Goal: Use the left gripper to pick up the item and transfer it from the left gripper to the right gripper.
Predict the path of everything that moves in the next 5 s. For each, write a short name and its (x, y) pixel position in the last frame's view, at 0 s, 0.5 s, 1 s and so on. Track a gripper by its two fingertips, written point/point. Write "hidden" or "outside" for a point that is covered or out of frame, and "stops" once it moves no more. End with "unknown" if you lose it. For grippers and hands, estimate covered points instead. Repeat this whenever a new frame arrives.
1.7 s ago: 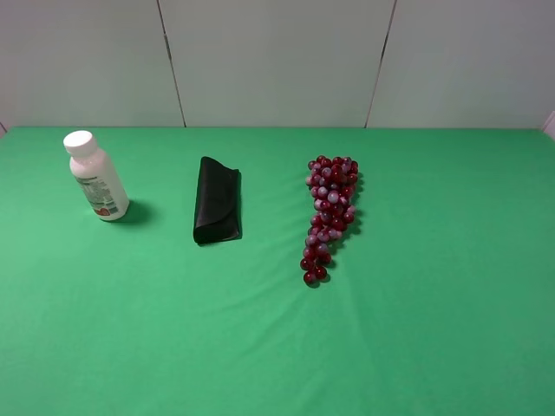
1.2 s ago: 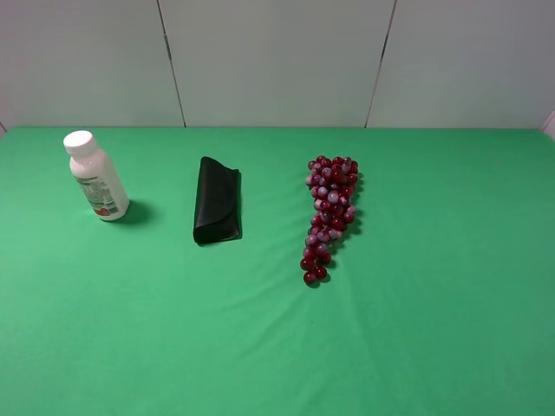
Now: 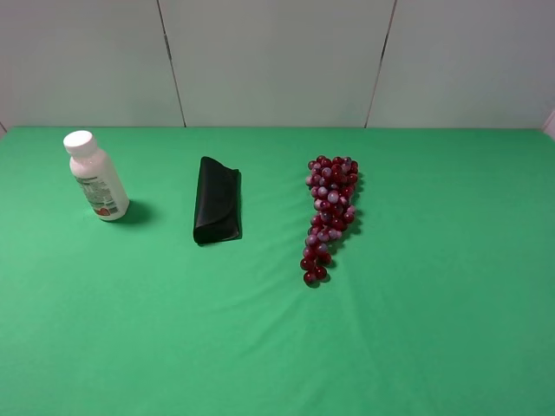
left gripper: outside outside outside outside outside (112, 164)/(41, 163) (129, 176)/(62, 174) (135, 178)/(69, 175) (129, 175)/(75, 173) (120, 174)/(84, 173) (111, 174)/(75, 172)

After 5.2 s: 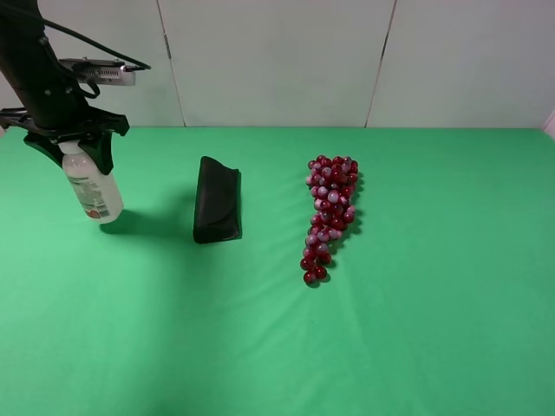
white plastic bottle: (90, 179) (79, 169) (67, 147) (112, 132) (157, 115) (195, 102) (257, 124) (300, 129) (311, 124) (315, 121) (315, 120)
left gripper: (108, 173)/(70, 172) (96, 163)/(56, 162) (84, 141)/(38, 139) (126, 119)/(82, 125) (166, 93)/(126, 111) (197, 74)/(164, 103) (257, 95)/(224, 126) (299, 99)/(267, 134) (308, 92)/(277, 130) (310, 87)/(279, 128) (310, 87)/(279, 127)
right gripper: outside outside outside outside outside outside outside outside outside (516, 201)/(553, 165) (436, 170)/(476, 115)

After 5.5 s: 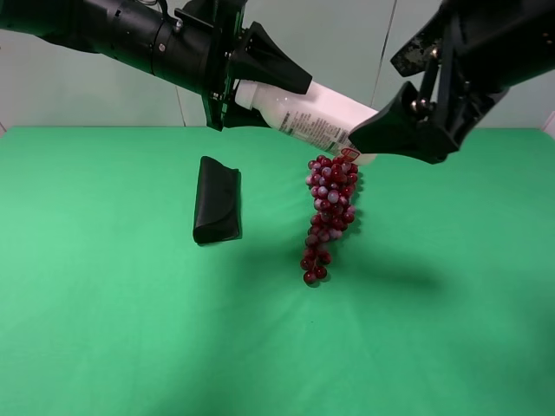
left gripper: (310, 87)/(279, 127) (310, 87)/(279, 127) (310, 87)/(279, 127) (310, 87)/(279, 127) (310, 87)/(279, 127) (308, 90)/(277, 129) (308, 92)/(277, 130) (310, 85)/(277, 131) (316, 68)/(278, 135) (317, 66)/(279, 138) (304, 80)/(269, 143)
right gripper: (349, 137)/(391, 61) (331, 138)/(370, 66) (314, 147)/(351, 79) (302, 165)/(338, 102) (296, 170)/(335, 108) (299, 164)/(330, 118) (300, 161)/(329, 121) (301, 162)/(329, 122) (303, 165)/(331, 124) stops

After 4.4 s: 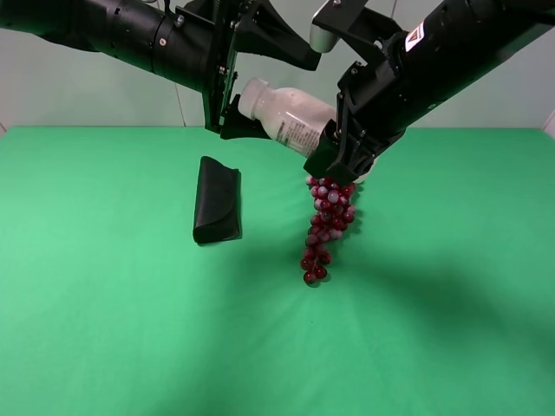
left gripper: (317, 63)/(279, 137) (310, 84)/(275, 148) (256, 49)/(226, 113) (187, 21)/(157, 77) (91, 12)/(45, 44) outside outside outside outside outside outside

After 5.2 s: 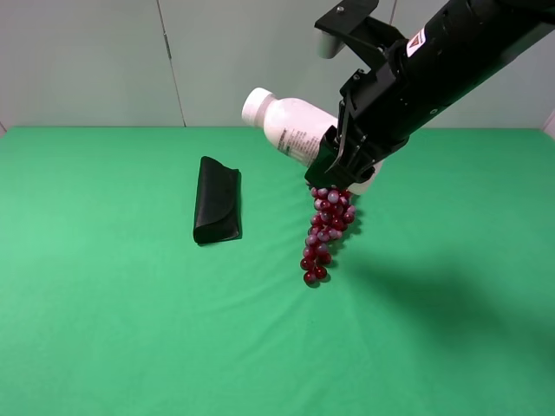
white plastic bottle: (312, 140) (354, 140) (397, 141) (439, 141) (439, 188) (431, 222) (429, 236) (428, 237) (424, 240) stops
right gripper: (305, 178)/(334, 136) (342, 176)/(374, 140) (379, 174)/(413, 144) (416, 172)/(453, 148) (419, 216)/(455, 193) (414, 247)/(450, 226) (412, 260)/(448, 240) (410, 260)/(451, 240) (403, 257)/(459, 240) (431, 213)/(490, 197) (489, 178)/(549, 163)

